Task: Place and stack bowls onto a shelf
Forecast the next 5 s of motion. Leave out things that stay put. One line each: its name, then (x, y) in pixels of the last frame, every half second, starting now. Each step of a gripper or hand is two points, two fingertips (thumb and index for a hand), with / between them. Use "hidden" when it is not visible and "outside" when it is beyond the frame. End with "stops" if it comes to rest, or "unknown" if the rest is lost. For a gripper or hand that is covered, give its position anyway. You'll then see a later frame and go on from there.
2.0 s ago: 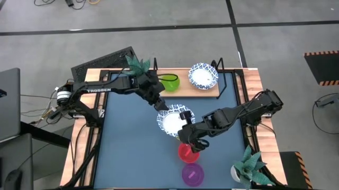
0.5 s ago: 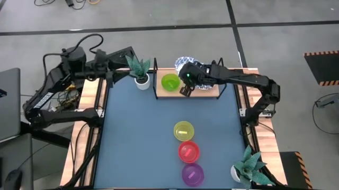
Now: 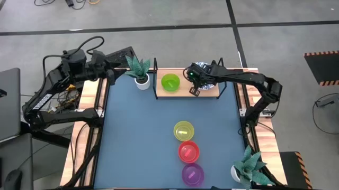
yellow bowl: (184, 131) (184, 131) (184, 131) (184, 131) (184, 131) (184, 131) (184, 131) (184, 131) (184, 131) (184, 131) (183, 123)
purple bowl: (193, 175) (193, 175) (193, 175) (193, 175) (193, 175) (193, 175) (193, 175) (193, 175) (193, 175) (193, 175) (194, 182)
robot's right gripper: (195, 82)/(195, 82) (196, 79)/(196, 79) (198, 82)/(199, 80) (197, 83)/(199, 78) (201, 76)/(204, 72) (200, 81)/(202, 78) (201, 77)/(203, 75) (196, 109)/(198, 105) (187, 124)/(190, 117) (189, 126)/(190, 122) (185, 116)/(185, 115)

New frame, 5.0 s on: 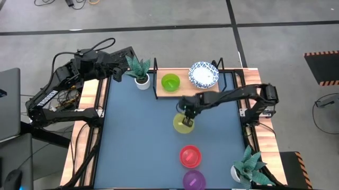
yellow bowl: (183, 123) (171, 88) (170, 75) (171, 74) (171, 74) (170, 81) (169, 84) stops
robot's right gripper: (185, 116)/(185, 115) (174, 80)/(174, 80) (176, 68)/(176, 68) (176, 70)/(176, 70) (177, 70)/(177, 70) (176, 74)/(176, 74) (173, 76)/(175, 75) (179, 85)/(181, 82) (200, 122)/(202, 118) (201, 159)/(201, 153) (198, 171)/(197, 166)

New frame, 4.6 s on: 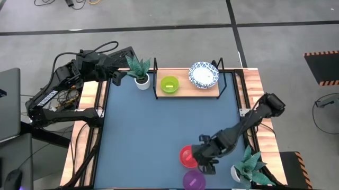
red bowl: (190, 156) (190, 156) (190, 156) (190, 156) (190, 156) (190, 145) (181, 129) (179, 124) stops
purple bowl: (194, 182) (194, 182) (194, 182) (194, 182) (194, 180) (192, 165) (183, 147) (180, 144) stops
robot's right gripper: (200, 162)/(200, 156) (196, 172)/(196, 167) (191, 170)/(191, 165) (190, 173)/(190, 165) (193, 172)/(192, 164) (191, 153)/(191, 153) (180, 137)/(180, 136) (178, 136)/(178, 131) (176, 124)/(176, 119) (178, 114)/(178, 109) (179, 116)/(178, 113)

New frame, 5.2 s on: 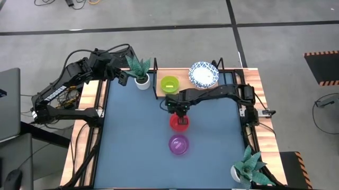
red bowl: (179, 122) (175, 103) (171, 83) (170, 79) (170, 81) stops
hand on the right: outside outside (184, 189)/(193, 187) (183, 189)/(192, 185) (182, 188)/(191, 182) (179, 188)/(188, 180) (177, 188)/(185, 180) outside outside outside outside
robot's right gripper: (178, 113)/(178, 113) (176, 92)/(176, 92) (174, 66)/(175, 66) (174, 72)/(174, 72) (171, 74)/(173, 71) (167, 64)/(169, 61) (167, 70)/(168, 68) (168, 65)/(169, 63) (184, 90)/(185, 87) (186, 125)/(188, 118) (181, 137)/(183, 131)

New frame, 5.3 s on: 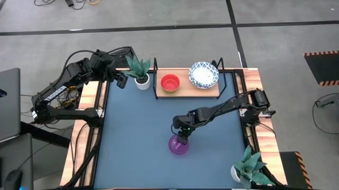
purple bowl: (179, 144) (180, 141) (172, 129) (164, 92) (170, 74) (169, 80) stops
robot's left gripper: (120, 72)/(128, 77) (120, 72)/(128, 77) (120, 72)/(128, 78) (120, 73)/(128, 78) (120, 73)/(128, 78) (119, 73)/(128, 78) (120, 73)/(128, 77) (119, 71)/(128, 75) (131, 66)/(136, 74) (114, 66)/(118, 76) (130, 91)/(130, 98)
robot's right gripper: (179, 137)/(181, 131) (182, 133)/(182, 133) (176, 122)/(176, 122) (168, 86)/(168, 85) (176, 69)/(176, 69) (175, 75)/(175, 75) (173, 72)/(176, 69) (185, 53)/(188, 49) (222, 69)/(223, 63) (232, 84)/(232, 79) (229, 95)/(228, 90)

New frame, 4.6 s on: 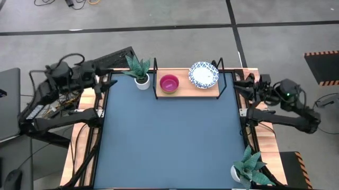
hand on the left: outside outside outside outside outside outside outside outside (2, 185)/(12, 178) (6, 173)/(18, 169) (8, 175)/(17, 170)
robot's left gripper: (114, 70)/(118, 79) (132, 96)/(132, 102) (135, 103)/(135, 109) (136, 105)/(136, 112) (135, 109)/(136, 115) (127, 124)/(118, 133) (134, 109)/(132, 118) stops
robot's right gripper: (232, 86)/(232, 81) (226, 96)/(225, 92) (217, 105)/(216, 100) (212, 104)/(213, 99) stops

